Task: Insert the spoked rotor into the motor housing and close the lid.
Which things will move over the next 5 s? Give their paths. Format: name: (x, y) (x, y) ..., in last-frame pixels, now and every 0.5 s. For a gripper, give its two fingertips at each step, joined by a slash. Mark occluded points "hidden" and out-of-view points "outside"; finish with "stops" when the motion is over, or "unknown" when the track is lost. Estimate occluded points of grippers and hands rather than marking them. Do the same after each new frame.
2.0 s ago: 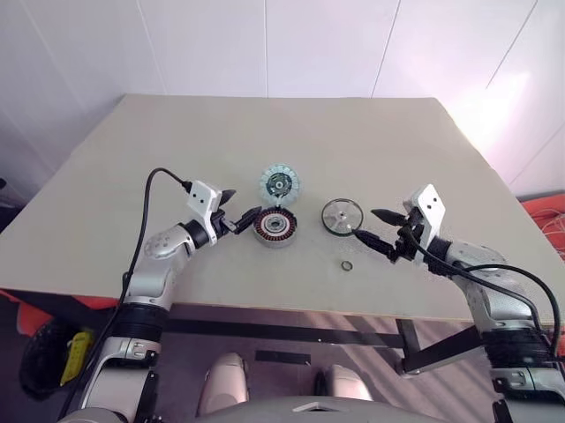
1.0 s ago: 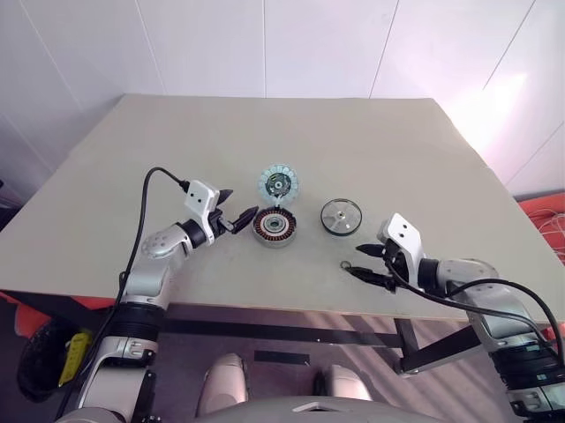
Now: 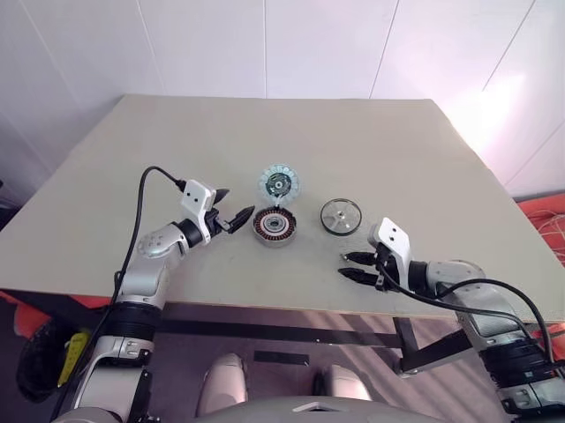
small metal ring: (344, 258) (344, 255) (344, 256) (346, 257) (347, 256) (348, 255) (348, 254) (349, 254) (350, 254) (350, 253) (343, 239)
right gripper: (344, 256)/(337, 270) (345, 252)/(337, 265) (343, 242)/(335, 256) (338, 232)/(330, 244) (343, 235)/(335, 248) (348, 239)/(341, 251) (346, 243)/(339, 255) (350, 244)/(343, 256) (351, 249)/(345, 260) (351, 249)/(346, 257) (344, 236)/(339, 244)

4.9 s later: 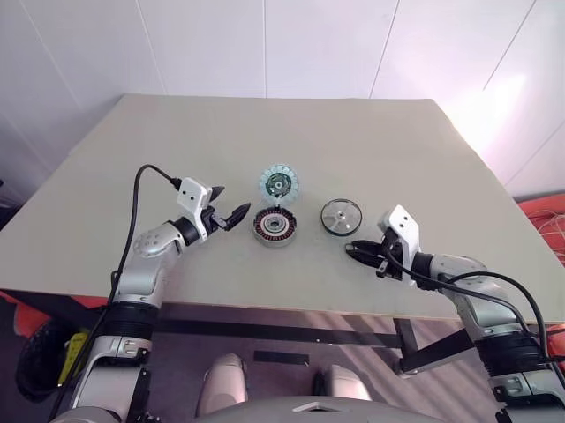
small metal ring: (350, 247) (316, 210) (282, 220) (274, 222) (274, 222) (275, 223) (275, 223) (274, 223) (274, 224) (274, 224) hidden
left gripper: (225, 187)/(251, 203) (221, 184)/(247, 200) (216, 185)/(243, 201) stops
right gripper: (350, 243)/(345, 251) (318, 206)/(314, 214) (283, 215)/(279, 223) (275, 218)/(270, 225) (275, 218)/(271, 225) (275, 219)/(271, 225) (275, 219)/(271, 225) (276, 218)/(270, 225) (275, 214)/(270, 221) (272, 210)/(270, 213) (265, 221)/(263, 225)

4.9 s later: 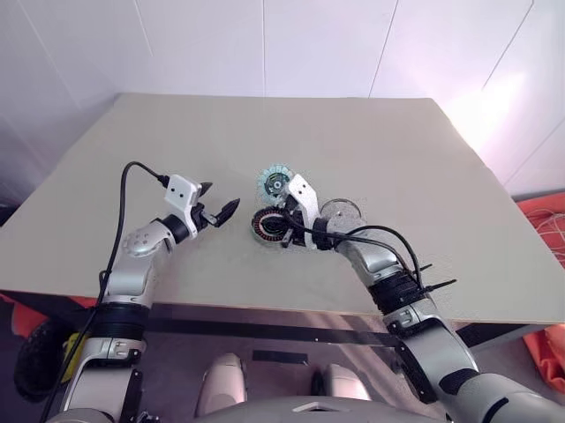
spoked metal rotor: (341, 217) (341, 217) (341, 217) (341, 217) (341, 217) (341, 217) (341, 217) (340, 217) (336, 213) (311, 196) (280, 193)
right gripper: (265, 221)/(263, 225) (265, 222)/(263, 226) (264, 208)/(262, 211) (276, 196)/(274, 198) (298, 182)/(296, 184) (332, 190)/(331, 193) (366, 199)/(365, 202) (347, 209)/(349, 213) (336, 215)/(339, 219) (315, 203)/(317, 209) (285, 200)/(289, 208)

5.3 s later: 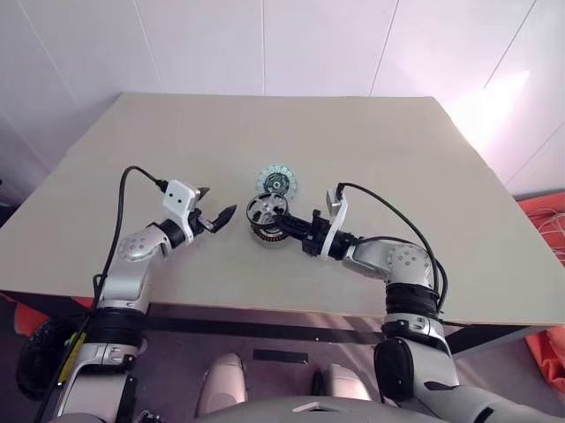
spoked metal rotor: (267, 211) (272, 216) (271, 219) (270, 219) (271, 219) (276, 217) (283, 215) (286, 211) (289, 208) (292, 209) (295, 212)
round motor housing: (272, 227) (272, 227) (272, 227) (272, 227) (273, 226) (278, 225) (286, 222) (289, 219) (292, 215) stops
round lid with circuit board: (276, 184) (276, 184) (276, 184) (276, 184) (274, 185) (268, 188) (267, 187) (273, 182) (279, 177) (283, 176) (289, 177)
right gripper: (273, 216)/(276, 222) (276, 222)/(280, 227) (275, 225)/(279, 230) (274, 222)/(278, 228) (277, 215)/(281, 222) (286, 209)/(290, 216) (293, 205)/(297, 211) (295, 201)/(299, 208) (297, 198)/(301, 204) (301, 197)/(302, 203) (306, 196)/(303, 201)

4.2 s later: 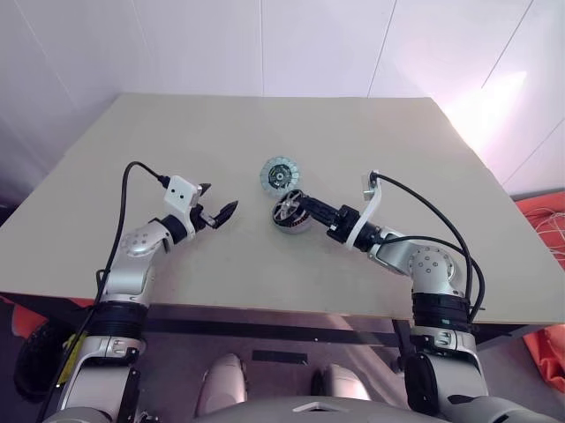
round lid with circuit board: (280, 176) (286, 177) (291, 177) (296, 177) stops
left gripper: (211, 184)/(237, 201) (213, 184)/(239, 201) (214, 185)/(241, 202) (218, 185)/(244, 203) (220, 185)/(246, 202) (222, 185)/(248, 202) (223, 185)/(250, 202) (225, 184)/(250, 201) (228, 184)/(254, 201) (234, 186)/(259, 203) (237, 187)/(262, 205)
right gripper: (298, 197)/(301, 204) (303, 196)/(302, 203) (308, 196)/(304, 201) (315, 192)/(307, 194) (306, 192)/(299, 195) (298, 193)/(290, 196) (292, 200)/(286, 204) (304, 192)/(300, 197) (312, 194)/(313, 202) (312, 205)/(317, 221) (310, 211)/(317, 231)

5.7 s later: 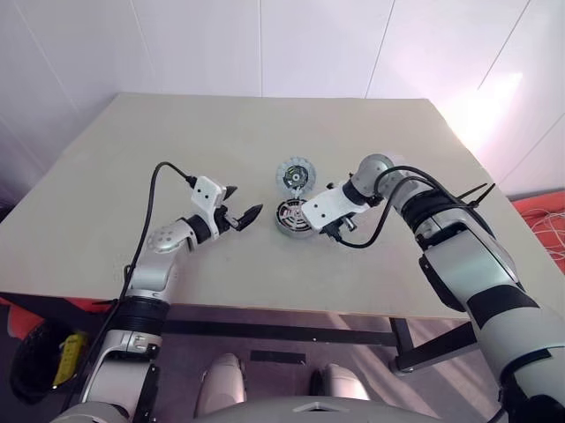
spoked metal rotor: (297, 216) (293, 214) (294, 211) (314, 213) (307, 225) (284, 226) (277, 220) (274, 214) stops
round motor housing: (297, 219) (293, 217) (294, 215) (314, 216) (307, 227) (284, 229) (277, 224) (274, 217) stops
round lid with circuit board: (296, 177) (296, 175) (305, 174) (327, 177) (335, 190) hidden hidden hidden (307, 217) stops
left gripper: (237, 187)/(263, 204) (237, 185)/(263, 202) (237, 185)/(263, 203) (238, 187)/(264, 203) (237, 188)/(263, 205) (235, 191)/(260, 206) (232, 190)/(257, 205) (229, 187)/(255, 204) stops
right gripper: (311, 211)/(318, 232) (303, 206)/(311, 229) (303, 205)/(310, 227) (320, 208)/(327, 229) (312, 222)/(313, 243) (286, 227)/(280, 241) (274, 221)/(267, 233) (263, 210)/(258, 219) (257, 182)/(251, 195) (278, 150)/(271, 164) (370, 184)/(362, 191)

